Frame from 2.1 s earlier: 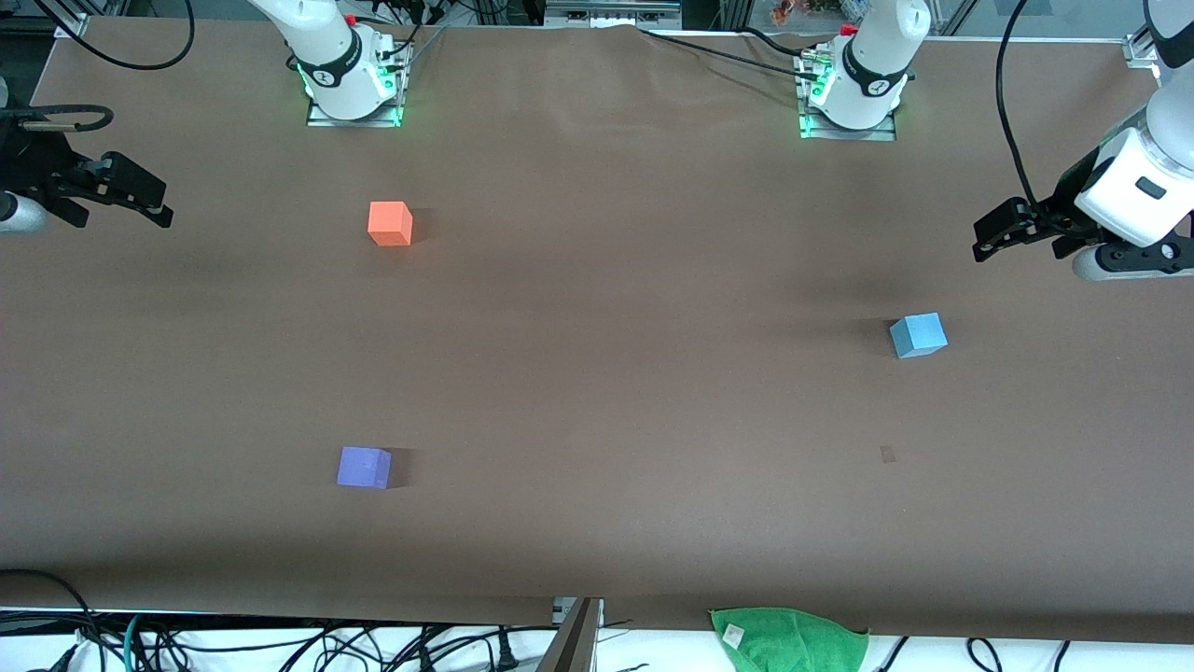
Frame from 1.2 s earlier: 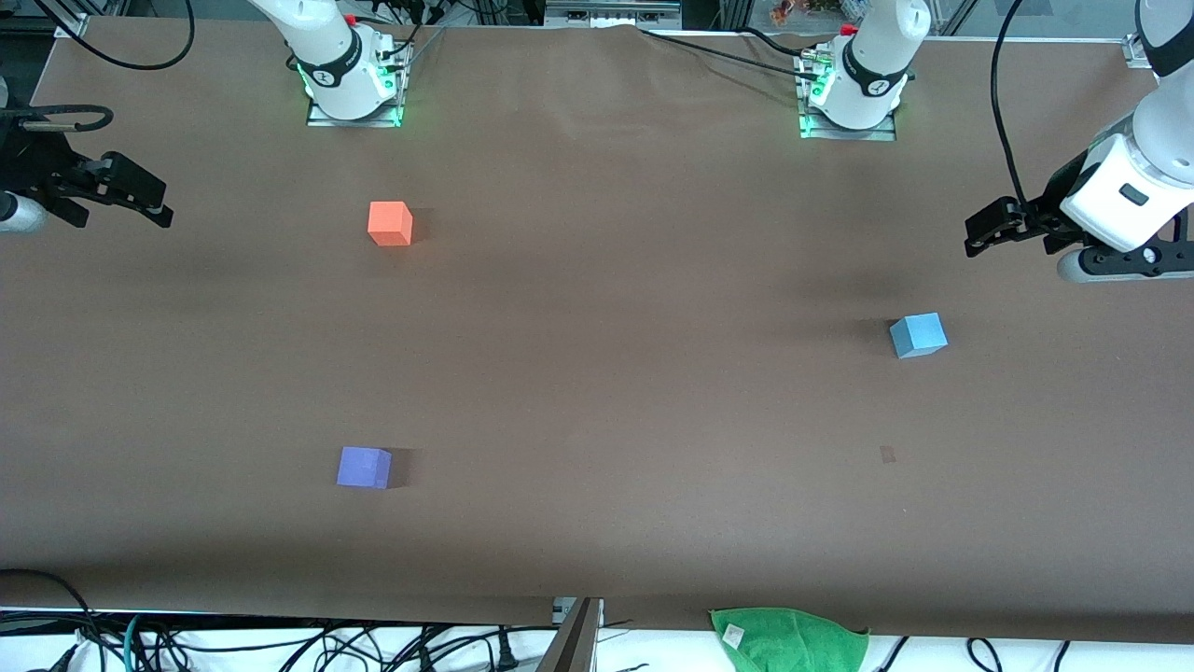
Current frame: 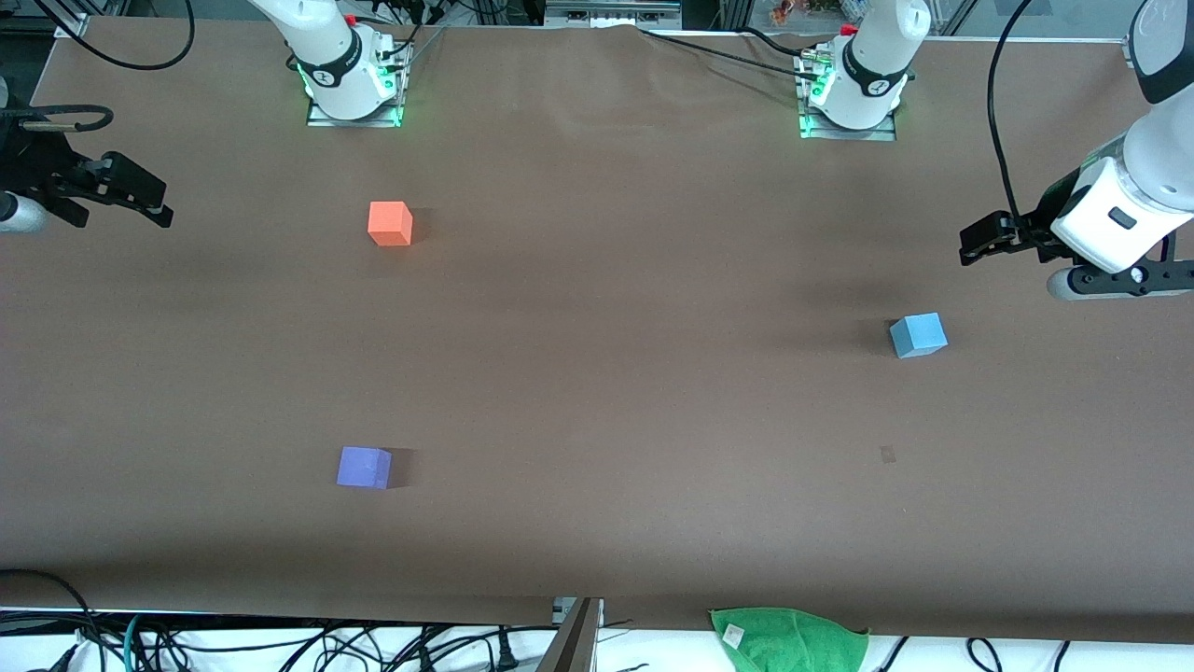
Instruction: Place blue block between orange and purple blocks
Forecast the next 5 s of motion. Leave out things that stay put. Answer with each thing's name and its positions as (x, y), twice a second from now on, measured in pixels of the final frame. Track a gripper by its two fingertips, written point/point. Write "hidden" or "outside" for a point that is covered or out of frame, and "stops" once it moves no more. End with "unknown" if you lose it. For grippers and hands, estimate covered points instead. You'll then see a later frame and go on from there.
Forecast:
robot's left gripper: (965, 257)/(1035, 254) (965, 257)/(1036, 254) (967, 257)/(1037, 254) (967, 252)/(1037, 248) (959, 269)/(1022, 261) (924, 340)/(976, 333) (904, 346)/(950, 341) (897, 341)/(929, 339) (902, 346)/(936, 347) (764, 337)/(800, 339) (648, 344)/(680, 342)

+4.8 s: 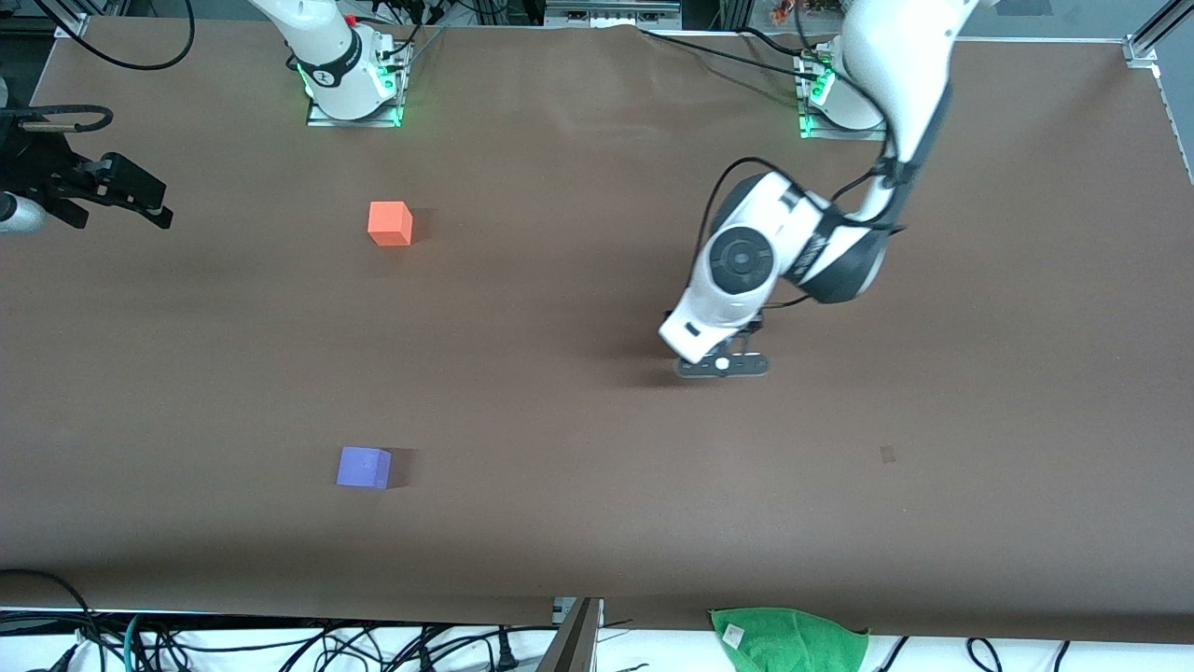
light blue block: hidden hidden hidden hidden hidden (640, 351) (640, 351) (639, 351) (637, 354) hidden (388, 349)
robot's left gripper: (685, 334)/(719, 333) (623, 350)/(655, 347) (625, 357)/(675, 351) (767, 344)/(828, 332) (904, 315)/(975, 307) (986, 292)/(1057, 287) (980, 233)/(1052, 234) stops
robot's right gripper: (87, 222)/(165, 222) (88, 250)/(165, 250) (107, 266)/(181, 265) (214, 299)/(277, 293) (393, 333)/(451, 318) (571, 338)/(625, 326) (608, 336)/(658, 326) (621, 350)/(670, 339) (619, 360)/(658, 352) (588, 387)/(620, 382) (419, 393)/(454, 387)

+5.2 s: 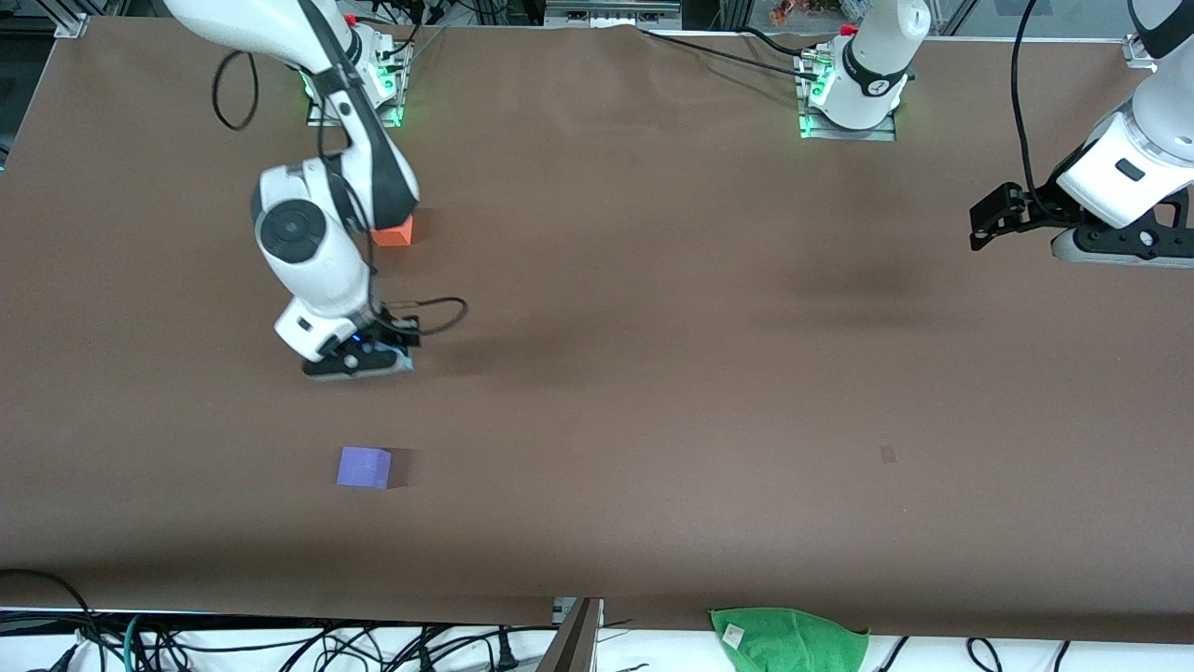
light blue block: (388, 349) (373, 316) (375, 317) (380, 327) stops
robot's right gripper: (369, 358)/(404, 355) (354, 323)/(385, 322) (356, 323)/(386, 324) (363, 331)/(393, 332) (364, 337)/(395, 338) (349, 341)/(399, 344) (289, 325)/(352, 321) (199, 259)/(272, 246) (147, 244)/(220, 229) (138, 220)/(211, 204) unknown

